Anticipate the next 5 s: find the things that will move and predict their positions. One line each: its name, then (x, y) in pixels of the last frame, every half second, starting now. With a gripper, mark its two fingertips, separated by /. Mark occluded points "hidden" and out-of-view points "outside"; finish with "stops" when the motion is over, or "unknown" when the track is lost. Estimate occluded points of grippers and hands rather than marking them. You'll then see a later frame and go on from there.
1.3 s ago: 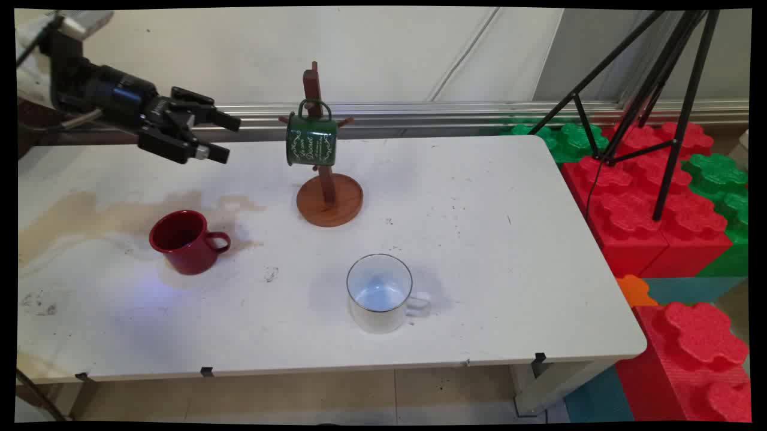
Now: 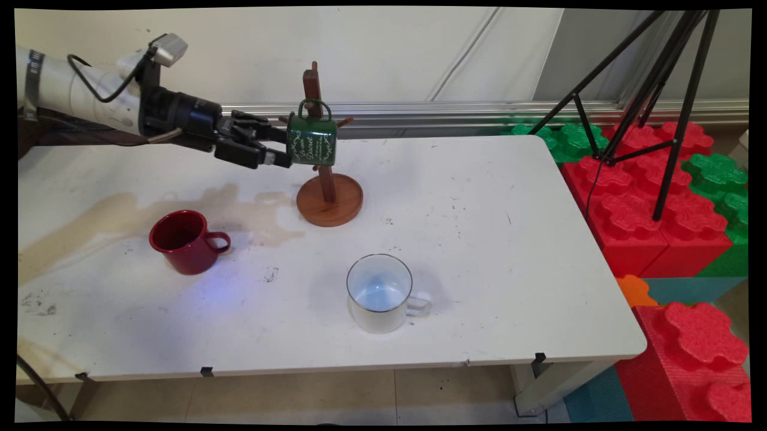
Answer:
green mug: (312, 139) (312, 139) (312, 139) (313, 142) (313, 141) (309, 138) (299, 139) (280, 146) (258, 148) (235, 150) (212, 151)
black robot gripper: (291, 160)/(297, 129) (302, 160)/(306, 130) (313, 157)/(314, 136) (318, 157)/(316, 146) (318, 157)/(316, 146) (314, 156)/(312, 145) (302, 158)/(302, 147) (279, 167)/(280, 155) (256, 170)/(257, 159) (232, 172)/(234, 161) (209, 174)/(211, 163)

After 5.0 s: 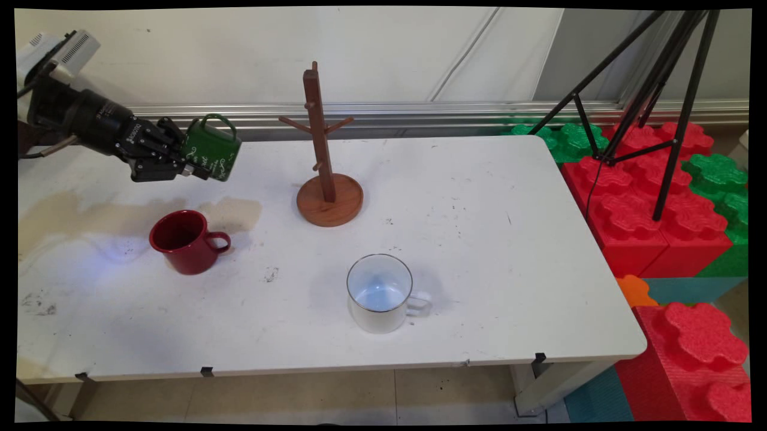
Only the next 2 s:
green mug: (212, 151) (208, 157) (208, 163) (213, 171) (215, 177)
black robot gripper: (209, 174)/(211, 163) (203, 179)/(206, 169) (202, 184)/(205, 175) (206, 191)/(209, 181) (207, 196)/(211, 187)

